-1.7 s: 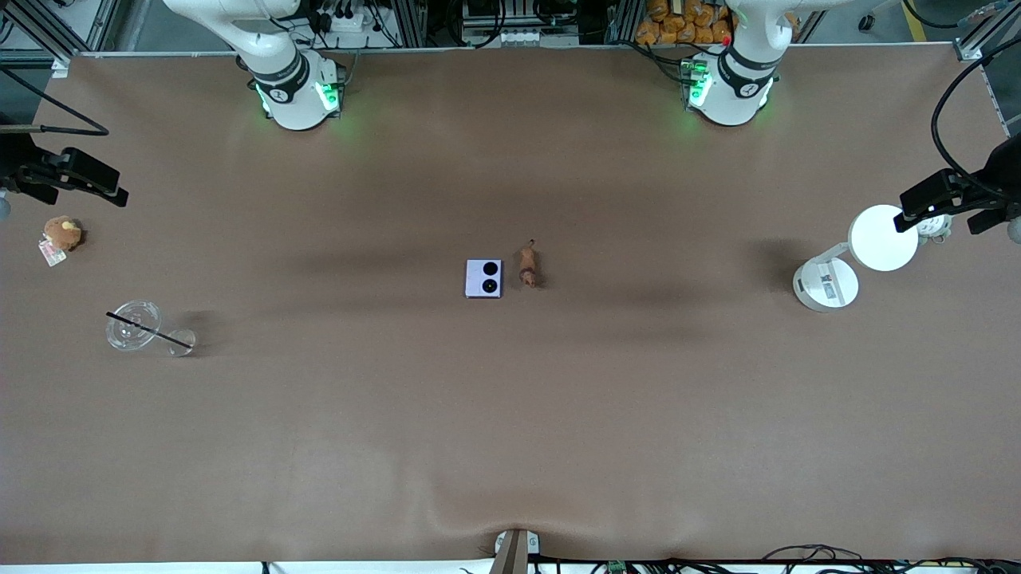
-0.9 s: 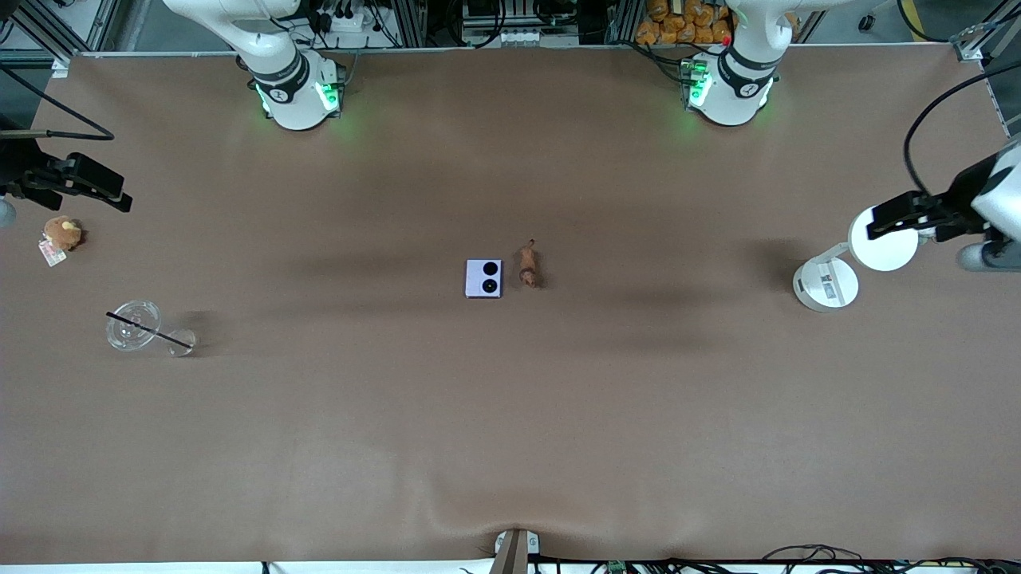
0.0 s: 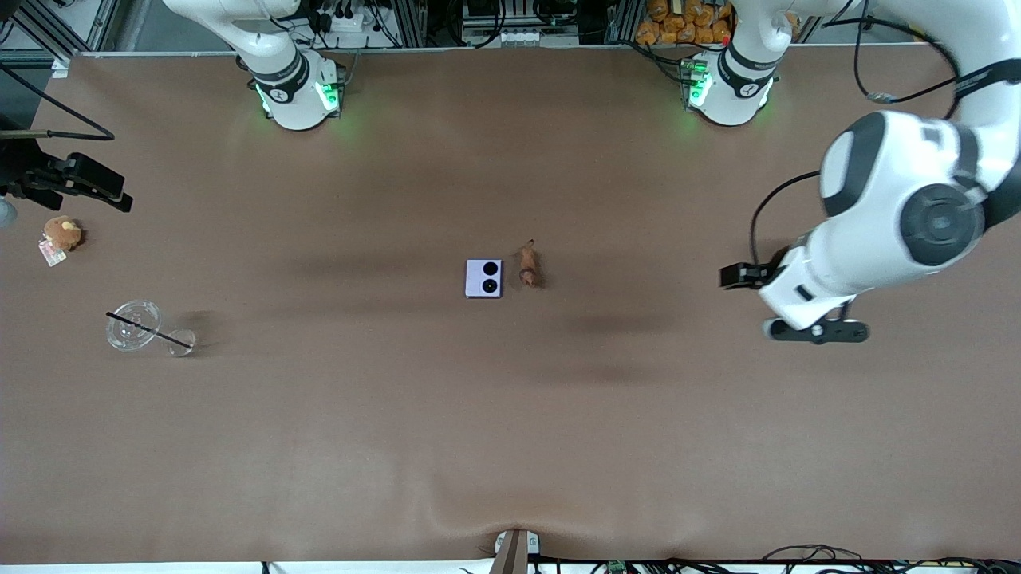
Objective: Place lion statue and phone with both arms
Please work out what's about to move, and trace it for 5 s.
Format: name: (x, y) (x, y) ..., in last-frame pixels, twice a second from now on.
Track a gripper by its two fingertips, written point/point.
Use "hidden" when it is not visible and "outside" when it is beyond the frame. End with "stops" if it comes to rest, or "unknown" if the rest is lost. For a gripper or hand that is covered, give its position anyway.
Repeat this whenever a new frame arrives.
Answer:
brown lion statue: (528, 265) (528, 265) (528, 265) hidden hidden hidden hidden hidden hidden (753, 292) (758, 290)
robot's left gripper: (731, 286)/(786, 287) (643, 302)/(694, 298) (580, 310)/(627, 304) (526, 292)/(570, 290) (507, 280)/(550, 278) (515, 277)/(541, 276) (530, 288)/(546, 288) (619, 312)/(637, 311) (703, 319)/(722, 317) (739, 314)/(757, 313) (760, 309)/(777, 309)

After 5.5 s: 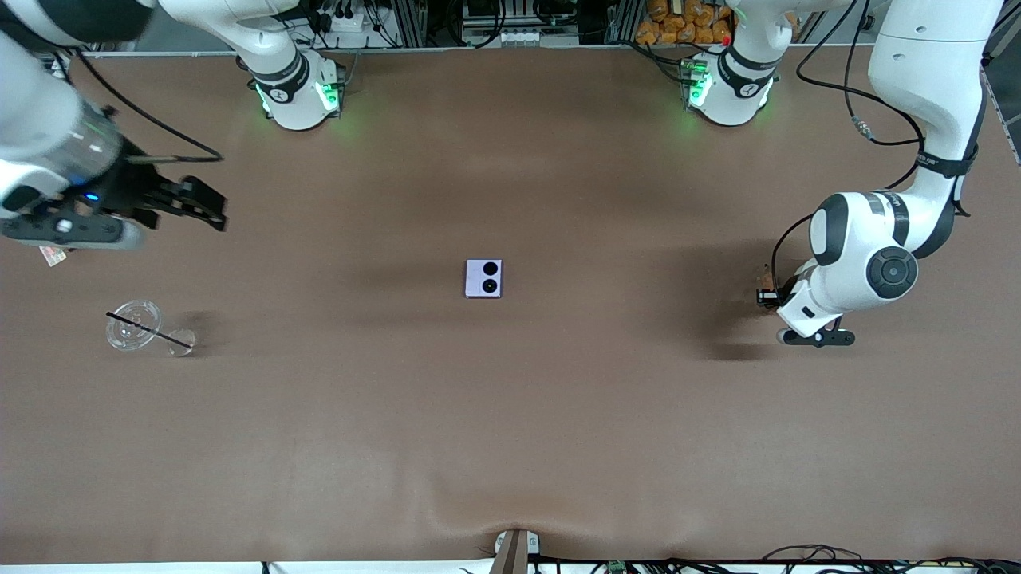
robot's left gripper: (764, 304)/(781, 304) (762, 301)/(779, 300) (758, 299)/(782, 299) (757, 306)/(800, 306) (781, 317)/(829, 317) (804, 326)/(858, 327) (832, 324)/(891, 325) (882, 293)/(947, 290) (916, 223)/(985, 220) (914, 190)/(985, 189) (914, 192)/(985, 194)
robot's right gripper: (157, 223)/(220, 224) (235, 236)/(294, 242) (286, 242)/(343, 250) (326, 248)/(381, 258) (337, 254)/(391, 264) (348, 262)/(401, 272) (366, 288)/(416, 295) (452, 282)/(495, 279) (465, 287)/(505, 283) stops

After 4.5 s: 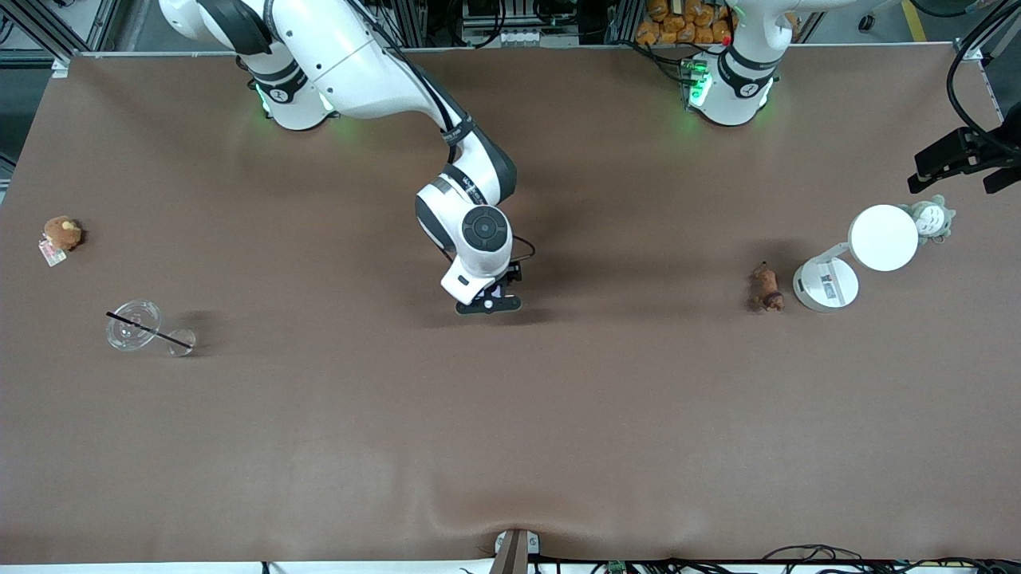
lavender folded phone: (483, 277) (483, 277) (483, 277) hidden (301, 348) (234, 358) stops
robot's left gripper: (914, 190)/(985, 188) (914, 192)/(985, 194) (913, 192)/(984, 194) (910, 196)/(981, 198) (908, 197)/(978, 199) (898, 205)/(966, 208) stops
robot's right gripper: (464, 284)/(503, 281) (460, 282)/(500, 280) (465, 281)/(499, 280) (416, 308)/(453, 311) (278, 353)/(317, 353) (213, 362)/(249, 362) (209, 359)/(243, 361) (187, 372)/(229, 375) (94, 335)/(148, 337) (48, 234)/(113, 233) (37, 199)/(102, 201)

